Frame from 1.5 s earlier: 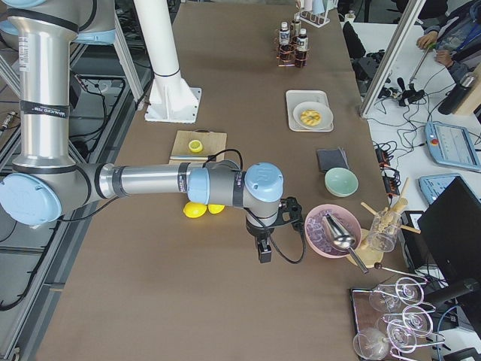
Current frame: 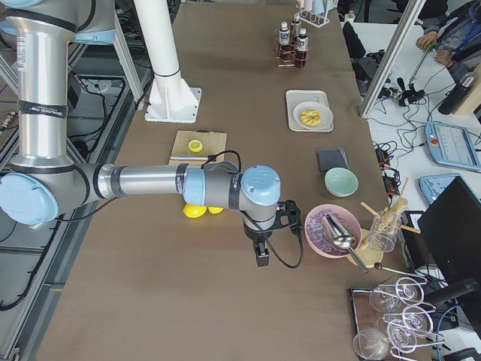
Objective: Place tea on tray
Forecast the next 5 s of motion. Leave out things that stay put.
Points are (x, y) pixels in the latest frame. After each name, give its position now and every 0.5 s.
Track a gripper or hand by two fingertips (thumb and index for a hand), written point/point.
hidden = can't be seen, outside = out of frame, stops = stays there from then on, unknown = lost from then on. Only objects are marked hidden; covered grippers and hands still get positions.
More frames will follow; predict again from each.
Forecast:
robot's left gripper: outside outside outside outside outside outside outside/(266, 3) (271, 14)/(269, 20) (275, 20)/(273, 26) (282, 22)/(279, 29) (283, 23)/(281, 30)
robot's right gripper: (255, 233)/(260, 261) (255, 233)/(260, 261) (255, 233)/(260, 261) (255, 231)/(260, 259) (254, 231)/(260, 259) (251, 233)/(257, 261) (249, 234)/(254, 262) (247, 235)/(252, 263) (243, 236)/(248, 264) (240, 237)/(244, 265) (238, 239)/(242, 267)

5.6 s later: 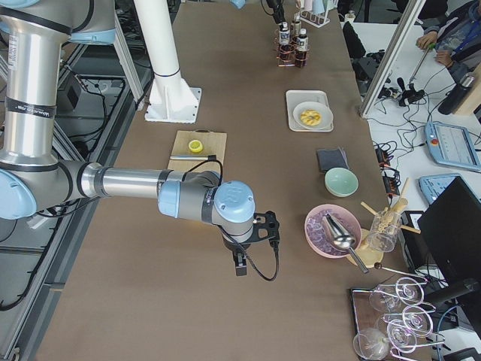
dark tea bottle with white cap: (285, 42) (285, 39) (286, 35) (285, 24) (280, 21) (273, 30) (264, 51) (254, 79) (252, 86) (250, 93) (250, 93)
robot's left gripper: (284, 24)/(282, 30) (285, 26)/(284, 29) (288, 22)/(287, 24) (288, 7)/(288, 9) outside (279, 6)/(279, 7) (267, 32)/(266, 35) (258, 61)/(257, 65) (254, 74)/(253, 78) stops

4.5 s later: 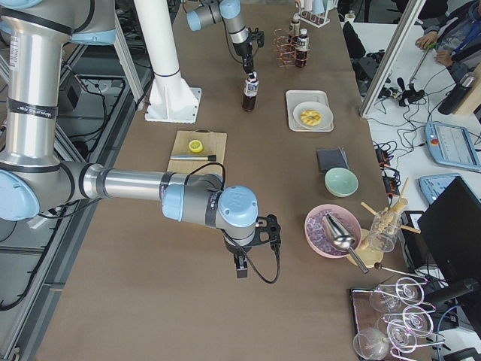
human hand on the left: (426, 47)/(421, 47) (426, 47)/(421, 47) (426, 47)/(421, 47) (426, 47)/(421, 47) (426, 47)/(421, 47) (427, 47)/(421, 47) (430, 42)/(424, 45) stops
robot's left gripper: (254, 75)/(253, 79) (254, 74)/(253, 79) (256, 62)/(255, 71) (269, 41)/(267, 50) (275, 29)/(273, 39) (277, 24)/(274, 33) (279, 19)/(275, 28) (276, 19)/(272, 27) stops
robot's right gripper: (238, 241)/(241, 270) (238, 242)/(241, 270) (246, 224)/(250, 252) (265, 158)/(268, 181) (260, 107)/(260, 126) (256, 84)/(256, 100) (257, 72)/(256, 86) (253, 71)/(252, 83) (248, 72)/(247, 83) stops

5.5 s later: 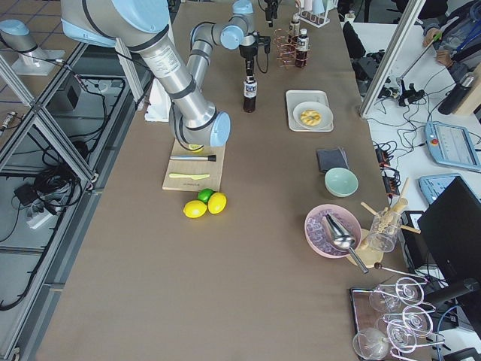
dark tea bottle with white cap: (250, 93) (257, 90) (278, 86) (299, 82) (310, 81) stops
robot's left gripper: (275, 20)/(271, 28) (276, 20)/(272, 27) (278, 5)/(274, 11) outside stops
robot's right gripper: (252, 76)/(252, 81) (259, 73)/(259, 77) (286, 62)/(286, 66) (311, 61)/(311, 65) (316, 65)/(315, 69) (314, 66)/(314, 70) (314, 66)/(314, 70) (317, 54)/(317, 65) (327, 64)/(328, 77) (323, 120)/(329, 137) (318, 173)/(326, 195)

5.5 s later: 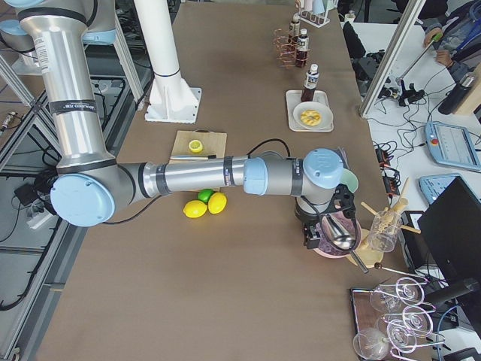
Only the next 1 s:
robot's right gripper: (300, 216)/(307, 243) (288, 221)/(294, 249) (283, 220)/(289, 247)

